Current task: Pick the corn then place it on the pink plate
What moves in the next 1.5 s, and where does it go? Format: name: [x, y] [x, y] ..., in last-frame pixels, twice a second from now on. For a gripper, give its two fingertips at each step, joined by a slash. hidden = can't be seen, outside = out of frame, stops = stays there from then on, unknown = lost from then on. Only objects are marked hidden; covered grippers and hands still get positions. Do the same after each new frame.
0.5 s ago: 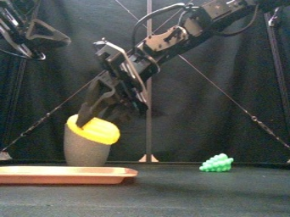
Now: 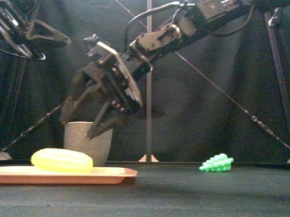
right gripper: [63, 123]/[88, 139] [130, 47]/[135, 71] [188, 7]/[182, 32] [217, 0]/[208, 17]

